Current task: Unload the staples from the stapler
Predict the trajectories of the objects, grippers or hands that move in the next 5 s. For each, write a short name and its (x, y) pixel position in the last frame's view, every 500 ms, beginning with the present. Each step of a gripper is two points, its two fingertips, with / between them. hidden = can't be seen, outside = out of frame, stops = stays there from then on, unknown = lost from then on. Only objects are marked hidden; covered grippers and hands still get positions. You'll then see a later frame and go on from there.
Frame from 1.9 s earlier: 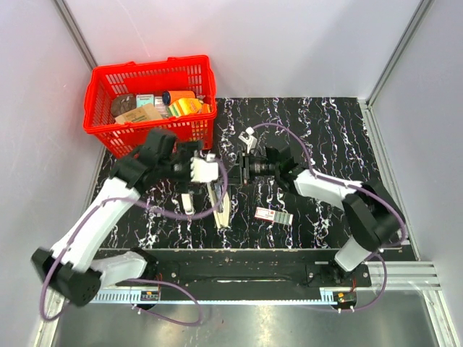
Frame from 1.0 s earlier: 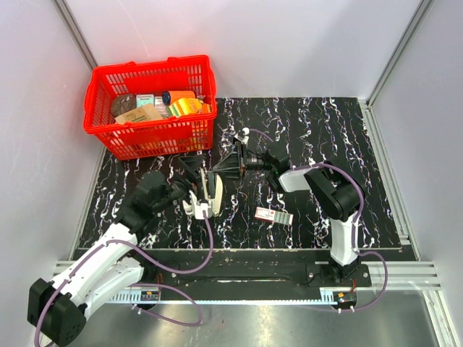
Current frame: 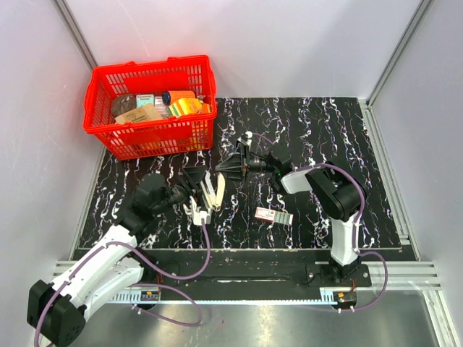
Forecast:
large beige stapler: (215, 192) (218, 187) (225, 181) (219, 183) (228, 165) (237, 154) (242, 158) stops
left gripper: (207, 173)/(200, 168) (208, 190)/(205, 180) (212, 190)/(210, 181) (207, 191)/(206, 181) (218, 175)/(217, 165) (229, 164)/(226, 155) (231, 169)/(230, 153) (216, 181)/(222, 168) (203, 189)/(210, 184) (199, 187)/(206, 188) (198, 187)/(204, 188)
right gripper: (216, 170)/(216, 167) (233, 178)/(231, 168) (242, 173)/(241, 165) (250, 158)/(248, 153) (259, 152)/(258, 148) (270, 150)/(269, 146) (269, 158)/(268, 155) (266, 168)/(265, 165) stops

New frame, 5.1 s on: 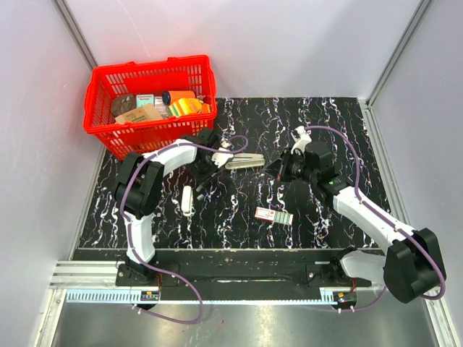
long staple strip: (200, 189) (199, 192) (200, 189) (211, 175) (236, 156) (245, 146) (246, 146) (251, 152) (276, 185) (290, 206) (291, 212)
left gripper: (198, 187)/(203, 187) (198, 190)/(202, 192) (200, 186)/(203, 188) (211, 171)/(214, 172) (238, 150)/(240, 149) (247, 141)/(249, 139) (246, 141)/(248, 139) (239, 147)/(242, 142) (238, 169)/(246, 165) (256, 192)/(265, 188) (257, 201)/(267, 196)
right gripper: (265, 171)/(265, 168) (266, 172)/(265, 169) (266, 172)/(265, 169) (264, 168)/(263, 165) (257, 156)/(256, 151) (250, 150)/(250, 145) (247, 149)/(246, 147) (252, 157)/(251, 155) (278, 188)/(277, 185) (291, 206)/(290, 204) (292, 211)/(291, 209)

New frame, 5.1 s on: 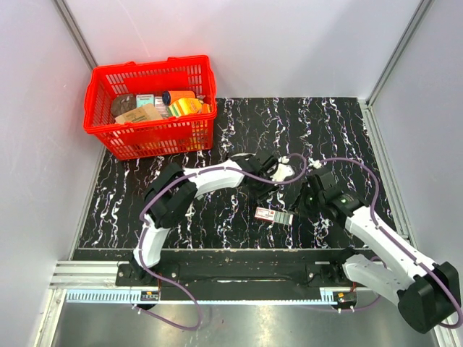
left gripper: (257, 202)/(267, 197) (253, 201)/(263, 196) (249, 201)/(258, 196) (227, 167)/(237, 160) (218, 174)/(229, 166) (217, 174)/(228, 167) (216, 175)/(227, 168) (215, 176)/(226, 168) (207, 184)/(218, 177) (205, 207)/(216, 200) (202, 203)/(211, 201)
right gripper: (292, 212)/(291, 210) (289, 215)/(287, 212) (286, 217)/(283, 215) (283, 221)/(280, 219) (283, 221)/(280, 219) (283, 220)/(280, 218) (283, 220)/(279, 218) (281, 217)/(277, 215) (271, 212)/(267, 208) (258, 210)/(254, 207) (258, 210)/(253, 206)

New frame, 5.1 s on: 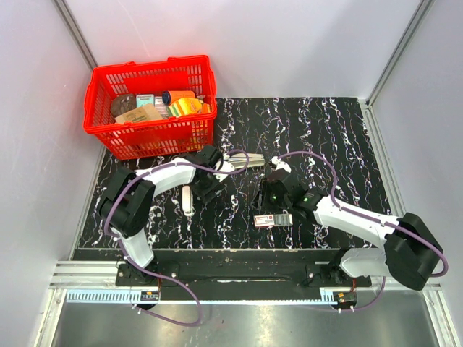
short staple strip: hidden (199, 198) (199, 198) (199, 198) (200, 197) (208, 185) (244, 146) stops
left gripper: (202, 202)/(210, 202) (200, 200)/(207, 201) (199, 199)/(205, 200) (199, 198)/(203, 199) (199, 195)/(202, 197) (207, 183)/(210, 184) (244, 144)/(247, 143) (252, 141)/(254, 139) (252, 140)/(254, 137) stops
right gripper: (258, 210)/(253, 206) (259, 210)/(254, 206) (260, 210)/(255, 206) (261, 209)/(256, 205) (262, 207)/(257, 203) (264, 202)/(259, 197) (264, 185)/(256, 174) (256, 164)/(250, 157) (252, 156)/(247, 149) (251, 150)/(247, 144) (247, 147)/(245, 143)

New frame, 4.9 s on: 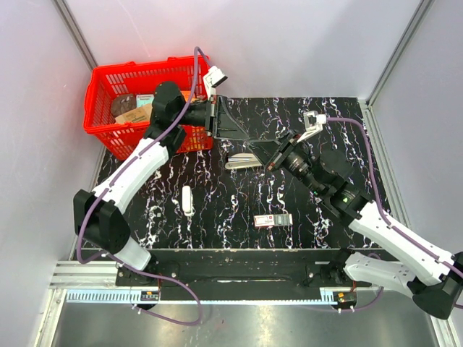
short staple strip: (247, 144) (247, 144) (251, 145) hidden hidden hidden hidden hidden hidden (282, 219) (282, 219)
left gripper: (248, 140)/(250, 138) (249, 141)/(251, 139) (248, 145)/(250, 141) (229, 159)/(239, 156) (213, 174)/(226, 171) (210, 181)/(223, 178) (211, 184)/(225, 181) (211, 184)/(225, 181) (215, 189)/(229, 184) (224, 206)/(239, 197) (229, 208)/(245, 200)
right gripper: (248, 147)/(246, 142) (243, 147)/(242, 144) (246, 152)/(244, 150) (269, 195)/(266, 192) (281, 217)/(279, 215) (283, 220)/(280, 218) (283, 220)/(280, 218) (283, 220)/(280, 218) (286, 218)/(282, 216) (298, 218)/(294, 215) (296, 219)/(293, 216)

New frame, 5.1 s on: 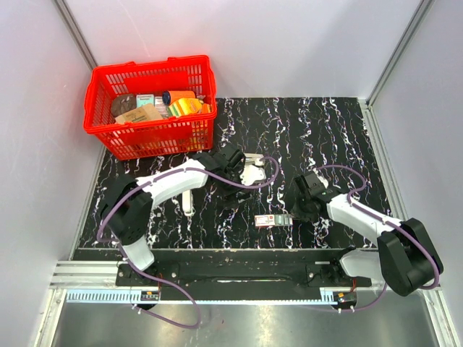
long staple strip: (287, 220) (287, 220) (286, 220) (281, 219) (276, 218) (271, 218) (269, 218) (268, 218) (264, 219) stops
short staple strip: (282, 219) (282, 219) (281, 219) (277, 219) (272, 218) (267, 218) (265, 218) (264, 218) (260, 219) stops
red and white staple box: (273, 220) (273, 220) (273, 220) (269, 219) (264, 219) (258, 218) (257, 218) (255, 219) (251, 219) stops
left gripper: (229, 208)/(246, 200) (235, 209)/(251, 201) (239, 211)/(255, 204) (239, 213)/(254, 207) (236, 214)/(250, 209) (236, 213)/(250, 209) (229, 216)/(242, 212) (224, 218)/(238, 213) (227, 214)/(240, 208) (225, 214)/(237, 209) (222, 219)/(234, 214)
right gripper: (296, 219)/(293, 216) (296, 220)/(293, 217) (294, 221)/(292, 218) (290, 221)/(288, 218) (284, 220)/(282, 217) (279, 219)/(277, 216) (278, 219)/(276, 216) (276, 219)/(274, 216) (271, 220)/(269, 217) stops

